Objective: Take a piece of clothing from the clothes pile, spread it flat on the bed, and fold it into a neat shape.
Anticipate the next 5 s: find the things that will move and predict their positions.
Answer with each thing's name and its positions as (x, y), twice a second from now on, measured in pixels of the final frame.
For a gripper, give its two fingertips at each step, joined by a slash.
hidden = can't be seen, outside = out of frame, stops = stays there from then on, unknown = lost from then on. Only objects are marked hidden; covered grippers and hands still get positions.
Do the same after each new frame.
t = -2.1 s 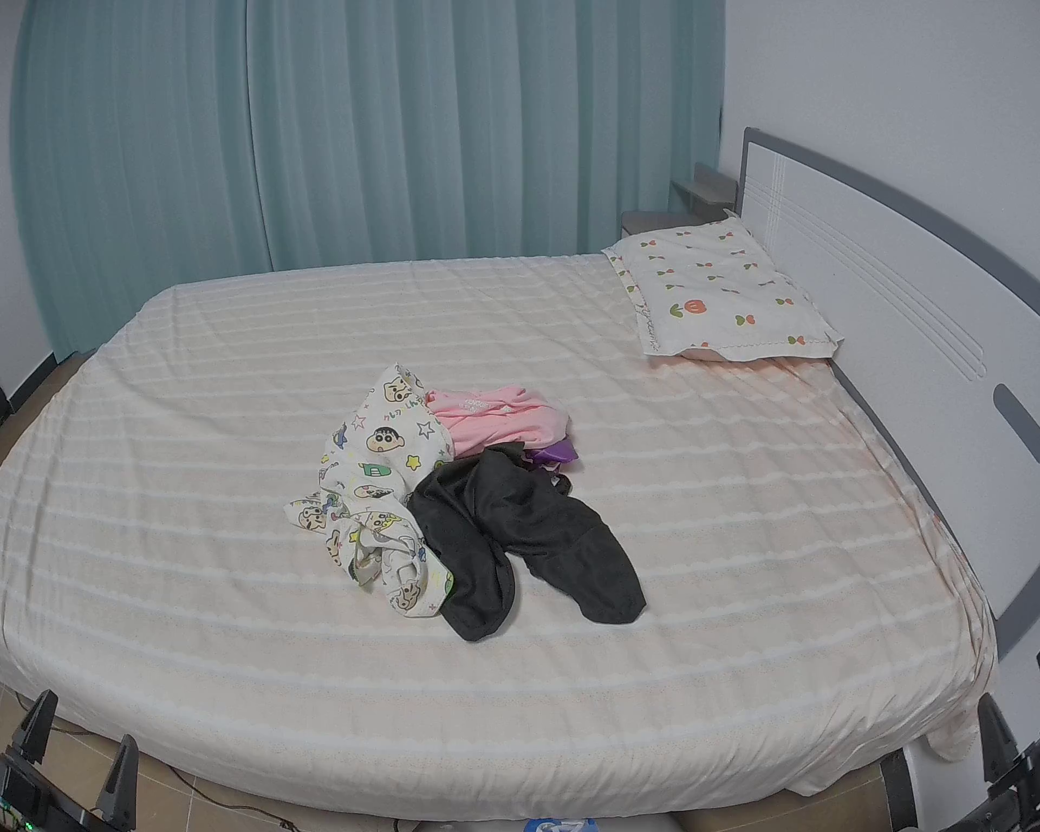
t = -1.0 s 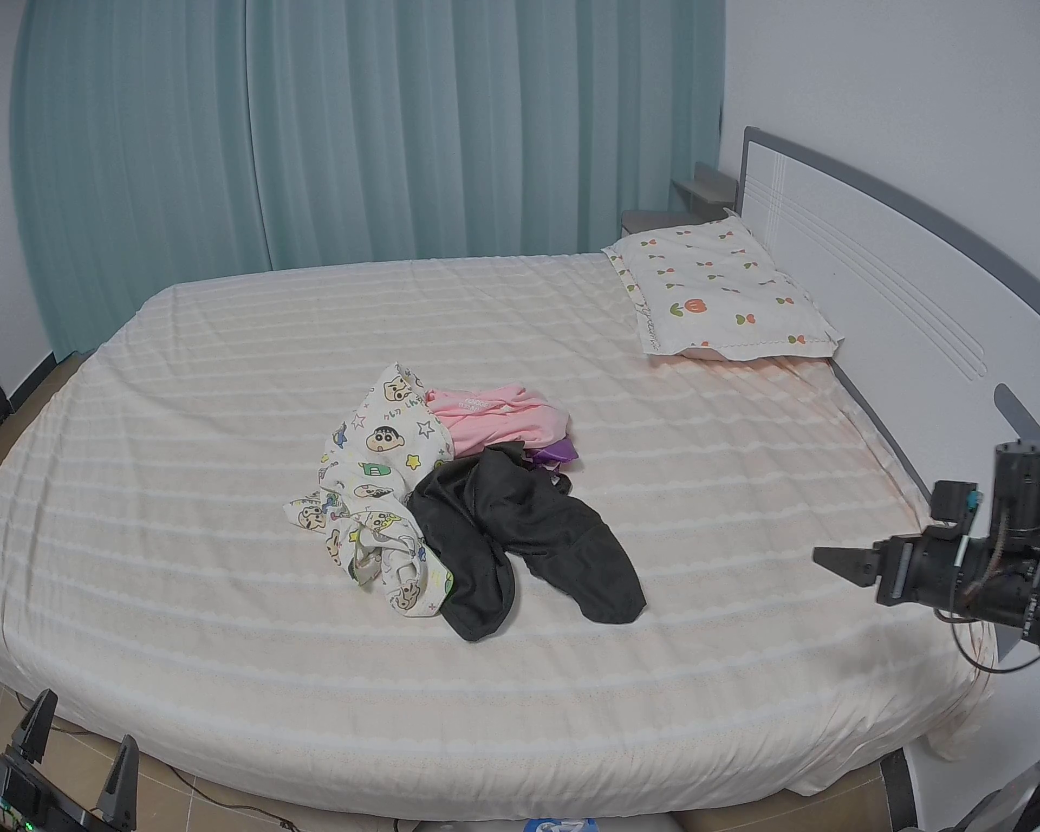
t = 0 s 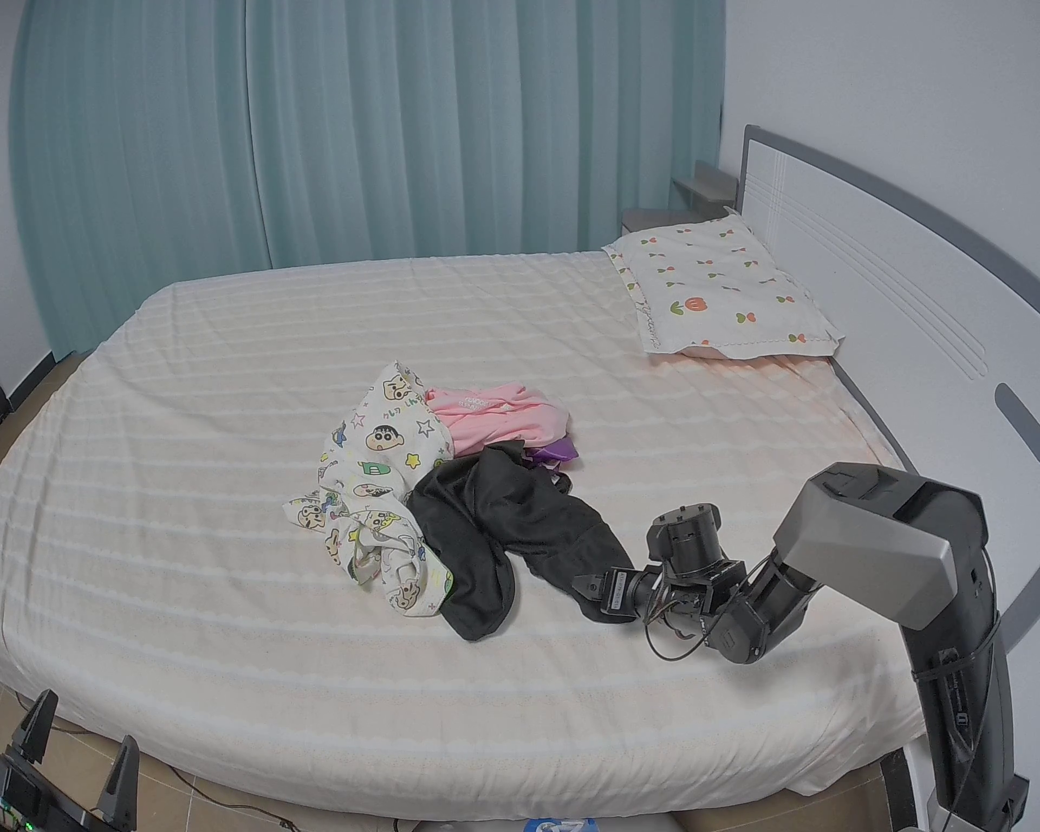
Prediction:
black T-shirt: (517, 536) (514, 536) (513, 535) (512, 535) (512, 535) (512, 535) (514, 533) (514, 532) (513, 529) (516, 520) (527, 508)
robot's left gripper: (54, 693)/(130, 739) (54, 693)/(130, 738) outside/(46, 674) (100, 581)/(169, 609) (262, 587)/(341, 585) (409, 607)/(484, 592) (462, 617)/(533, 602) (446, 607)/(517, 585) (452, 606)/(513, 587) (469, 572)/(474, 570) (412, 423)/(417, 418)
robot's right gripper: (576, 576)/(639, 584) (606, 578)/(609, 579) (606, 575)/(609, 576) (602, 573)/(605, 574) (602, 573)/(605, 575) (605, 573)/(608, 575) (611, 571)/(614, 573) (612, 571)/(615, 573) (611, 571)/(614, 573) (602, 537)/(605, 538) (631, 376)/(633, 379)

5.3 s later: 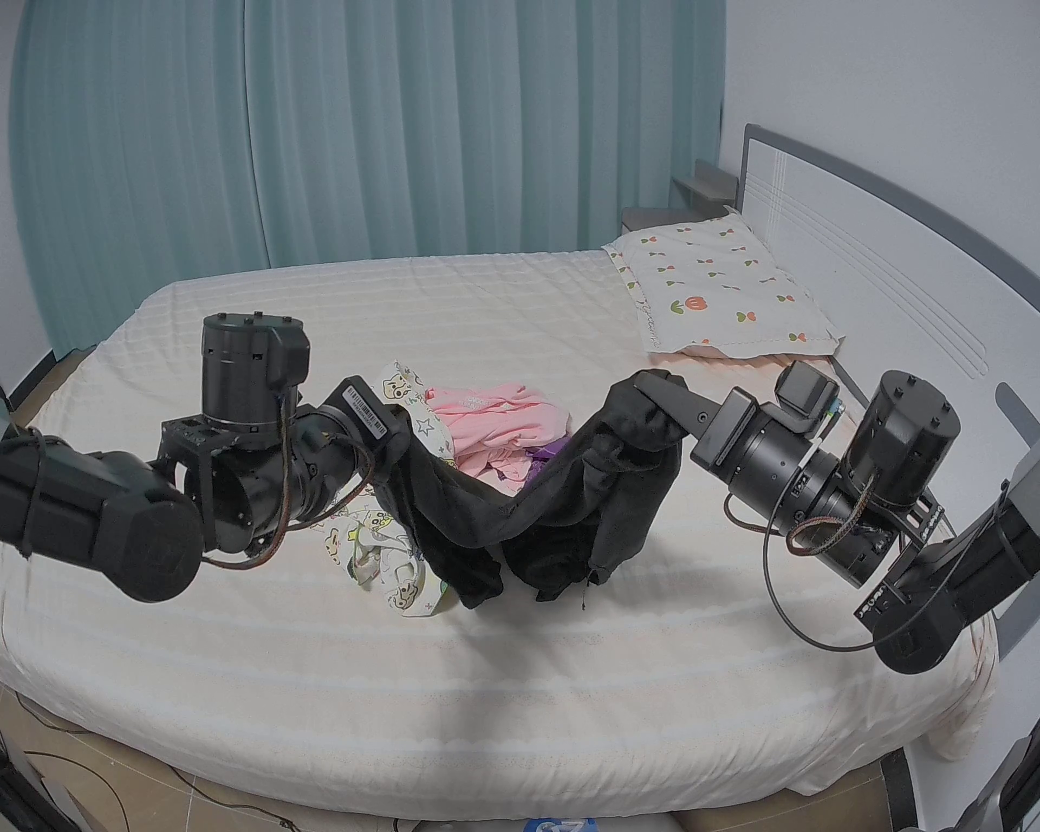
black T-shirt: (533, 501) (536, 501) (538, 501) (532, 501) (532, 510) (533, 513) (536, 516) (539, 519) (540, 525) (543, 542) (553, 540)
robot's left gripper: (381, 428)/(386, 423) (393, 479)/(397, 473) (395, 482)/(398, 476) (377, 457)/(380, 451) (370, 450)/(374, 444) (360, 439)/(363, 433) (334, 416)/(337, 410) (319, 403)/(322, 396) (302, 391)/(305, 385) (323, 425)/(326, 418) (328, 461)/(331, 454)
robot's right gripper: (646, 379)/(649, 382) (638, 420)/(640, 422) (652, 405)/(654, 407) (638, 401)/(641, 403) (619, 409)/(622, 411) (599, 383)/(602, 385) (603, 347)/(606, 349) (613, 322)/(616, 325) (619, 320)/(622, 323) (646, 364)/(649, 366) (685, 398)/(688, 401)

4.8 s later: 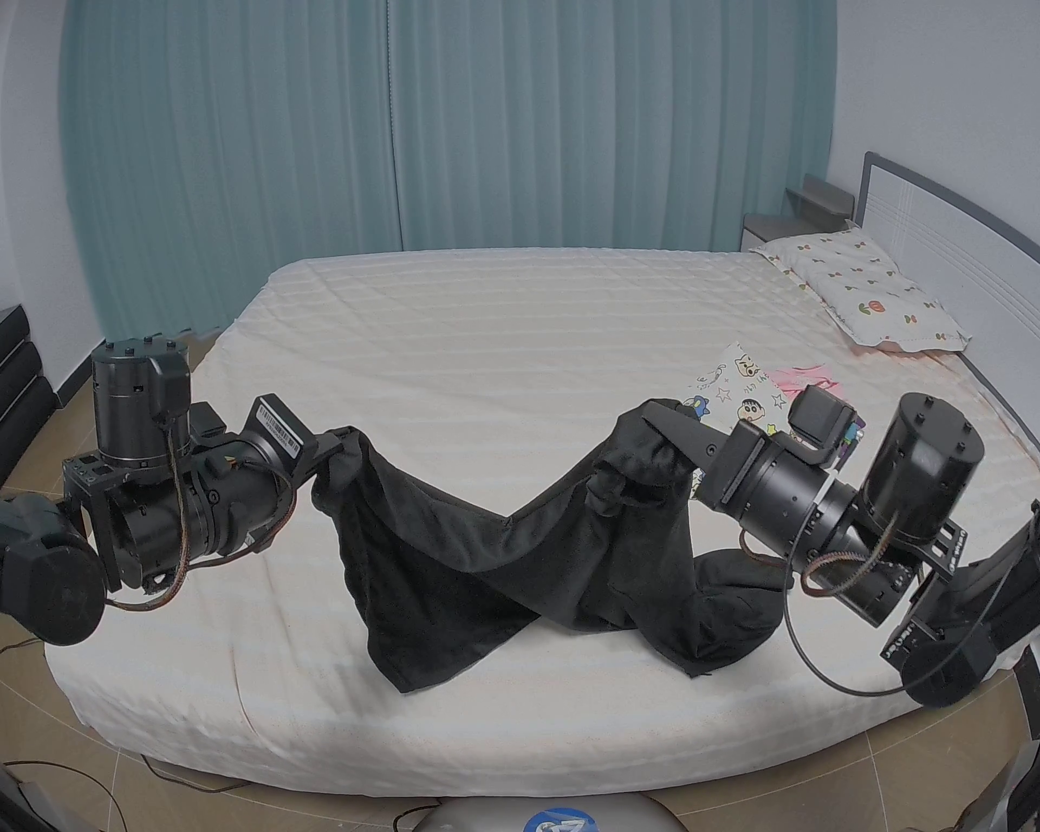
black T-shirt: (549, 562) (558, 508) (567, 453) (559, 473) (548, 511) (545, 553) (549, 597) (552, 632) stops
robot's left gripper: (335, 456)/(339, 450) (297, 421)/(300, 413) (274, 338)/(277, 329) (329, 373)/(332, 366) (360, 384)/(363, 378) (384, 410)/(387, 404) (375, 468)/(402, 416) (348, 504)/(380, 440) (325, 573)/(364, 511) (301, 647)/(353, 594) (300, 656)/(352, 604)
robot's right gripper: (660, 406)/(663, 409) (788, 291)/(789, 296) (827, 67)/(828, 74) (699, 166)/(702, 170) (673, 234)/(676, 237) (665, 283)/(667, 285) (625, 350)/(663, 378) (660, 437)/(711, 465) (681, 518)/(738, 539) (702, 595)/(764, 609) (697, 612)/(761, 624)

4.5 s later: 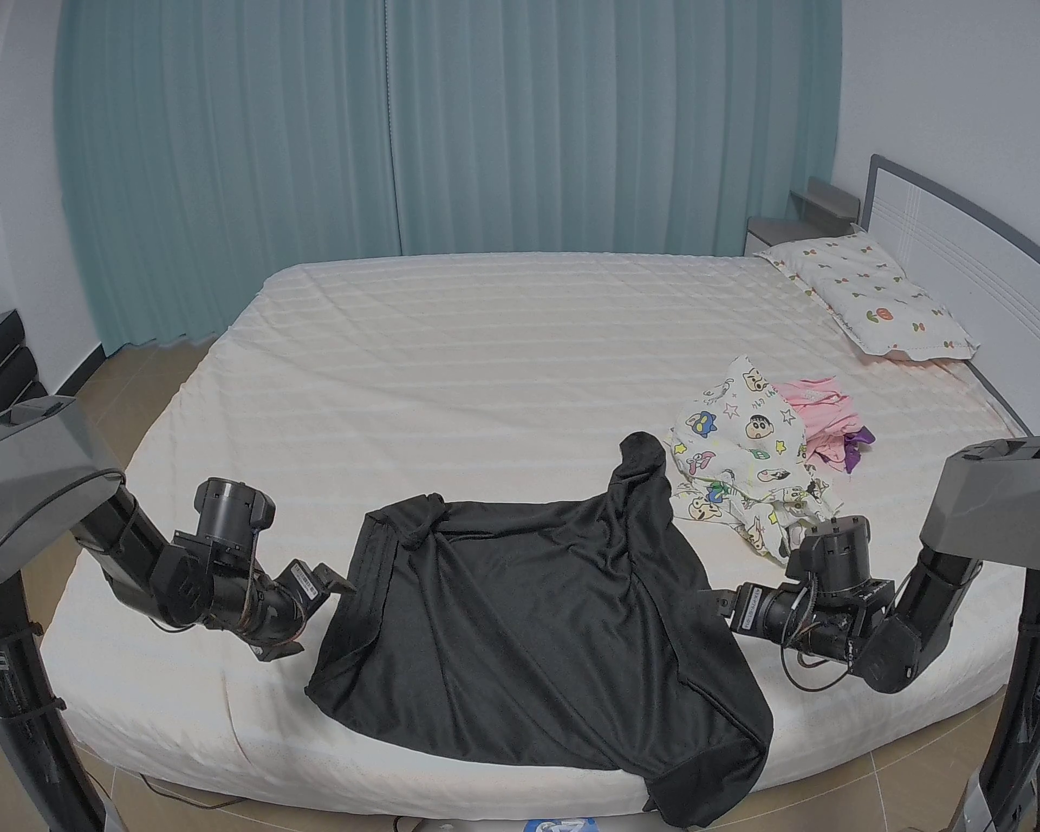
black T-shirt: (552, 632) (552, 624) (551, 613) (551, 611) (552, 611) (554, 611) (554, 611) (555, 611) (560, 610) (566, 609) (570, 608)
robot's left gripper: (301, 647)/(353, 594) (300, 656)/(352, 604) (301, 658)/(353, 606) (301, 658)/(352, 607) (300, 663)/(352, 613) (300, 664)/(352, 613) (301, 664)/(352, 614) (301, 667)/(353, 616) (301, 670)/(353, 620) (302, 672)/(356, 624) (308, 656)/(368, 616)
robot's right gripper: (702, 595)/(764, 609) (697, 612)/(761, 624) (672, 623)/(739, 629) (710, 626)/(713, 626) (764, 606)/(776, 609) (709, 596)/(772, 603) (687, 629)/(746, 621) (737, 614)/(741, 613) (795, 593)/(798, 593) (817, 604)/(820, 604) (814, 610)/(817, 611)

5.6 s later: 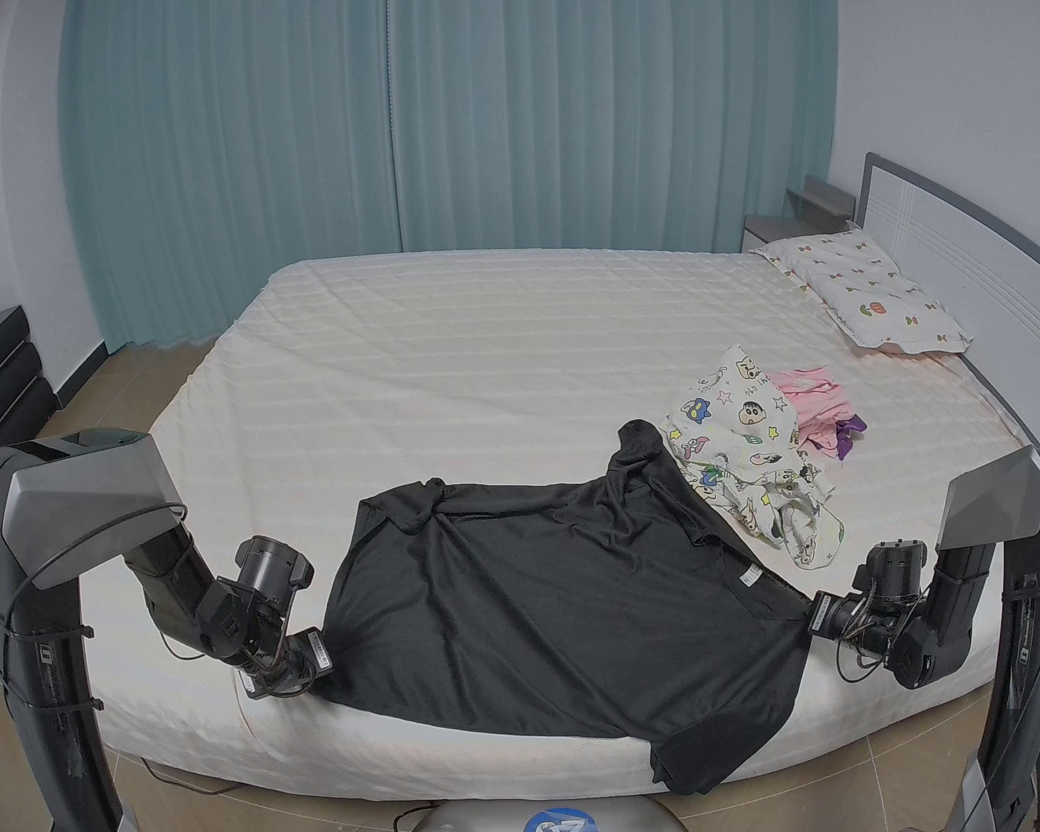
black T-shirt: (567, 608) (559, 613) (556, 618) (554, 620) (552, 626) (552, 641) (552, 644) (552, 645) (551, 642) (543, 635) (536, 634)
robot's left gripper: (304, 681)/(307, 680) (268, 710)/(272, 709) (264, 735)/(268, 733) (244, 704)/(305, 674) (258, 619)/(312, 574) (293, 574)/(344, 527) (353, 577)/(409, 534) (389, 574)/(405, 561) (352, 525)/(355, 522) (328, 496)/(330, 493) (308, 507)/(325, 481)
robot's right gripper: (812, 603)/(815, 604) (812, 596)/(815, 597) (813, 590)/(816, 591) (791, 571)/(837, 595) (791, 552)/(831, 590) (781, 557)/(821, 594) (776, 560)/(817, 596) (774, 563)/(815, 598) (775, 564)/(815, 600) (775, 560)/(815, 596) (773, 548)/(811, 585)

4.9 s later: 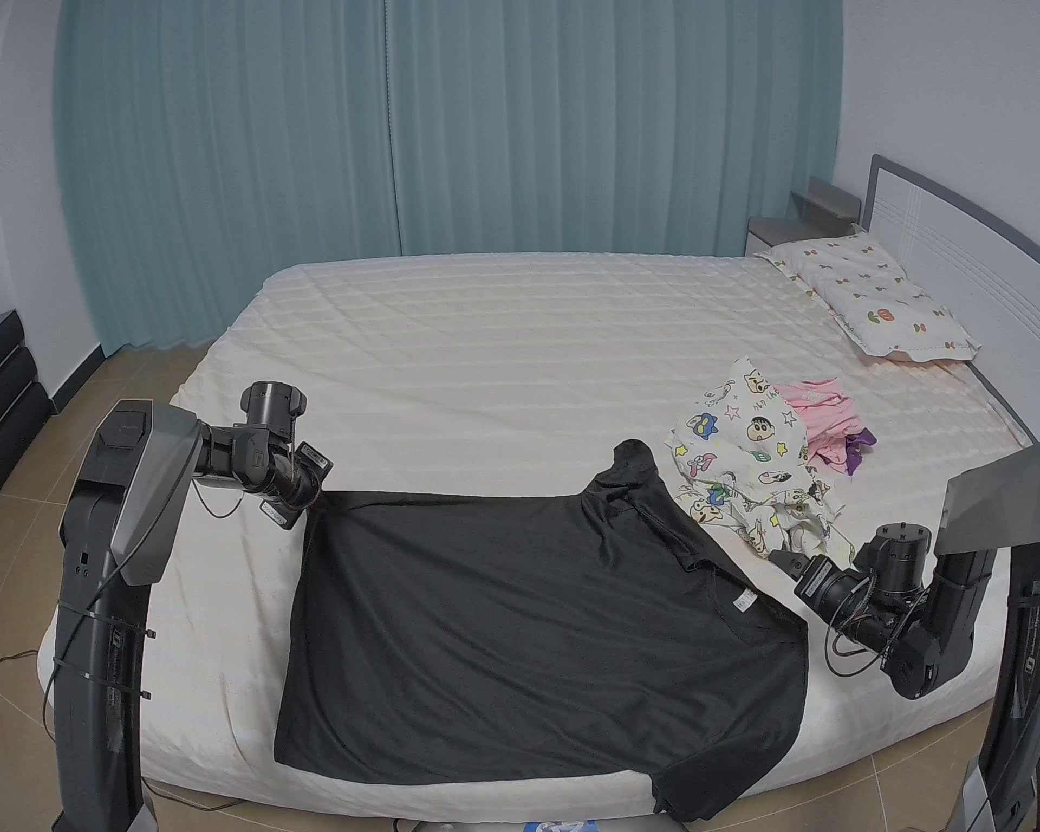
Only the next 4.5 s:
robot's left gripper: (316, 498)/(321, 490) (295, 525)/(328, 471) (294, 569)/(323, 506) (295, 589)/(319, 519) (294, 594)/(318, 524) (294, 594)/(317, 524) (295, 597)/(319, 527) (293, 602)/(319, 532) stops
robot's right gripper: (774, 550)/(813, 588) (724, 547)/(769, 581) (658, 508)/(710, 542) (599, 494)/(653, 525) (665, 453)/(711, 486) (686, 457)/(728, 493) (684, 464)/(729, 501) (651, 465)/(699, 500) (626, 476)/(676, 508) (612, 467)/(661, 501)

